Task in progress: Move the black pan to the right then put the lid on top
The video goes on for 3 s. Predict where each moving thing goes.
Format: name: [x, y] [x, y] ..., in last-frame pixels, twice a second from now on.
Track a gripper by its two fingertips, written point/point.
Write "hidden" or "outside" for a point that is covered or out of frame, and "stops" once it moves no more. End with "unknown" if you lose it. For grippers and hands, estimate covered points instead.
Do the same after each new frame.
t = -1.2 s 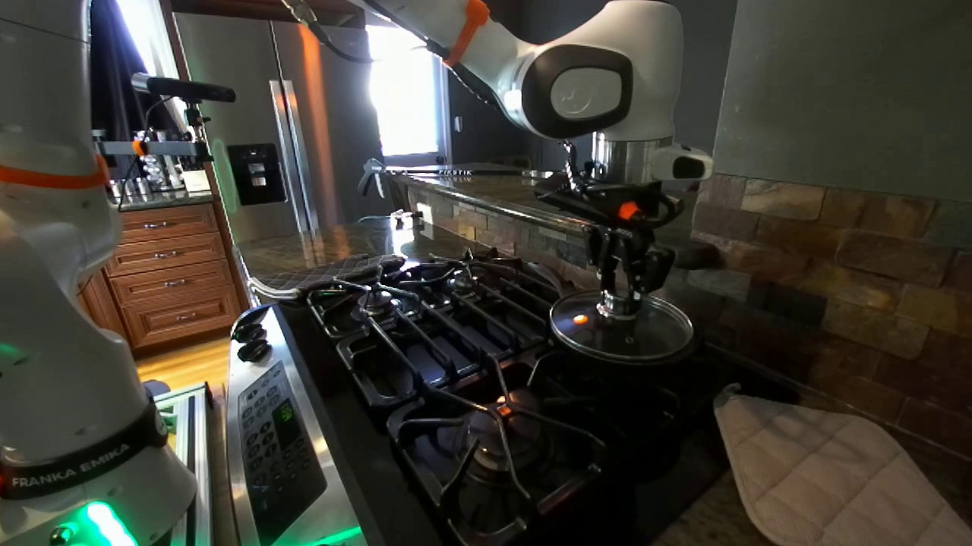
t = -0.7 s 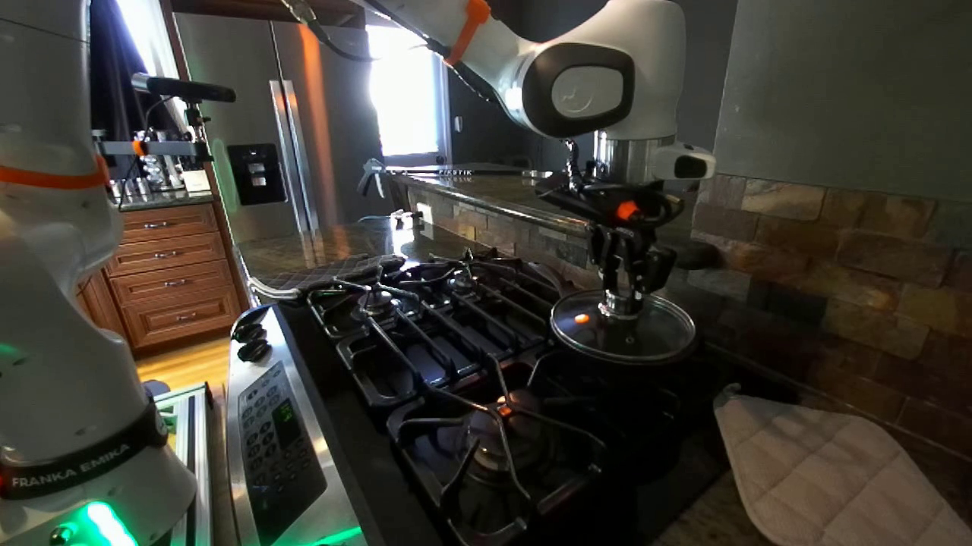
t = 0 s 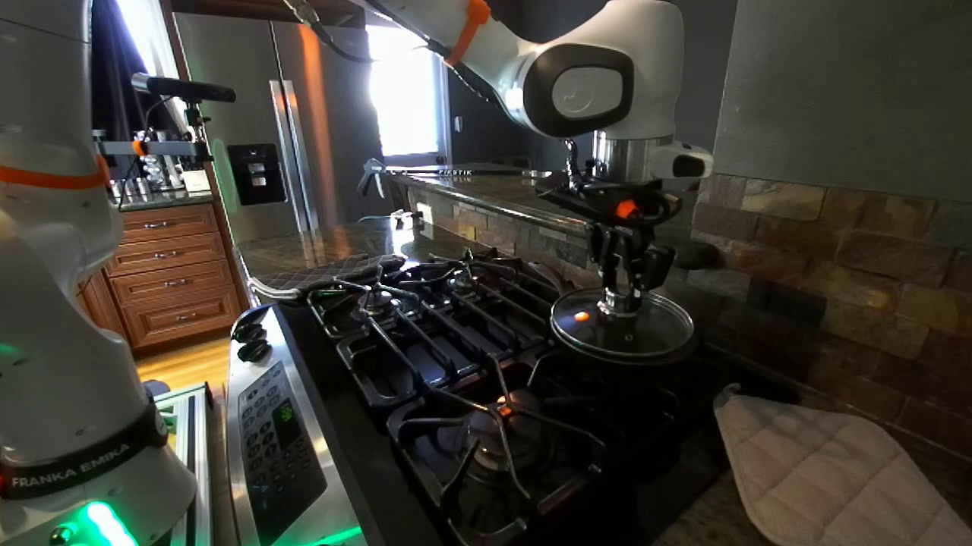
gripper: [633, 309]/[610, 296] [632, 313]/[610, 299] [634, 313]/[613, 299] [634, 313]/[613, 299] [643, 311]/[610, 290] [657, 292]/[613, 268] [668, 265]/[617, 249]

